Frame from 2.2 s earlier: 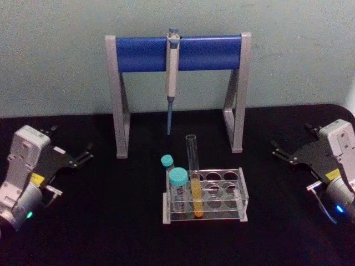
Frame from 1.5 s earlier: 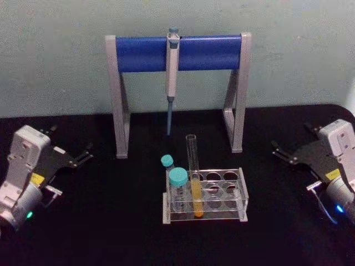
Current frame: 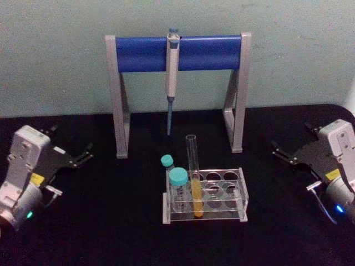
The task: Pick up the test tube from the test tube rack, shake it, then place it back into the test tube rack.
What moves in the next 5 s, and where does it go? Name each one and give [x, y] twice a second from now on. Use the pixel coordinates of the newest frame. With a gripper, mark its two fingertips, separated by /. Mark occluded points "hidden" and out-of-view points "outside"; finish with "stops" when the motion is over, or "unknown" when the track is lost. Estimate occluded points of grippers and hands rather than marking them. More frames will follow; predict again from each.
robot's right gripper: [275, 142]/[307, 125] [275, 142]/[307, 125] [275, 142]/[307, 124] [260, 143]/[292, 126] [222, 160]/[253, 141] [202, 176]/[231, 156] [190, 165]/[218, 147] [183, 162]/[209, 143] [178, 164]/[205, 144] [179, 163]/[204, 145] [185, 158]/[198, 148]

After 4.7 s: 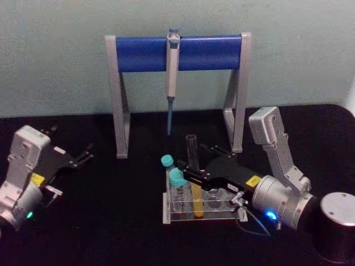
glass test tube with orange liquid: [195, 176] [195, 176] [196, 175] [197, 166] [198, 170] [206, 146] [215, 122] [218, 109] [217, 108] [213, 110] [209, 113]
robot's right gripper: [181, 161]/[202, 146] [189, 157]/[196, 151] [189, 156]/[196, 151] [191, 148]/[197, 143] [193, 151]/[200, 146] [197, 143]/[204, 138] [209, 108]/[216, 103] [217, 87]/[225, 82] [226, 88]/[233, 83] [224, 107]/[232, 103] [202, 98]/[210, 94]

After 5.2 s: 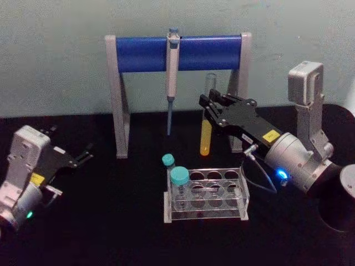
glass test tube with orange liquid: [208, 114] [204, 117] [199, 120] [197, 122] [197, 125] [198, 127] [198, 115] [210, 109] [214, 112] [211, 134] [205, 149]
robot's right gripper: [206, 96]/[213, 91] [222, 100]/[230, 96] [197, 115]/[204, 110] [200, 97]/[208, 93] [214, 95]/[222, 91] [205, 114]/[212, 109] [194, 97]/[202, 92] [207, 91]/[214, 87] [211, 95]/[219, 90] [210, 116]/[216, 110] [203, 132]/[209, 126]

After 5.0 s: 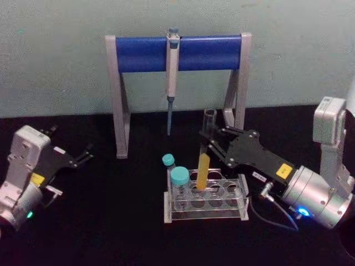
glass test tube with orange liquid: [205, 149] [203, 151] [202, 155] [199, 161] [197, 170] [196, 175] [196, 178] [195, 177] stops
robot's right gripper: [203, 132]/[209, 126] [201, 135]/[207, 129] [197, 136]/[203, 130] [196, 145]/[202, 139] [193, 154]/[199, 148] [191, 160]/[197, 154] [191, 162]/[197, 156] [191, 162]/[197, 156] [184, 167]/[201, 151] [181, 171]/[206, 148] [194, 123]/[223, 99]

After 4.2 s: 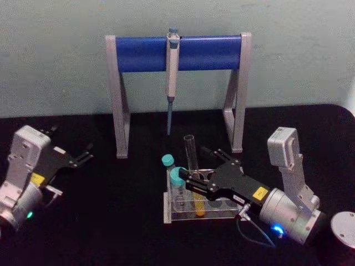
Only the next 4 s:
robot's right gripper: [183, 169]/[204, 149] [181, 164]/[207, 140] [220, 99]/[255, 78] [254, 133]/[290, 122] [251, 165]/[285, 155] stops

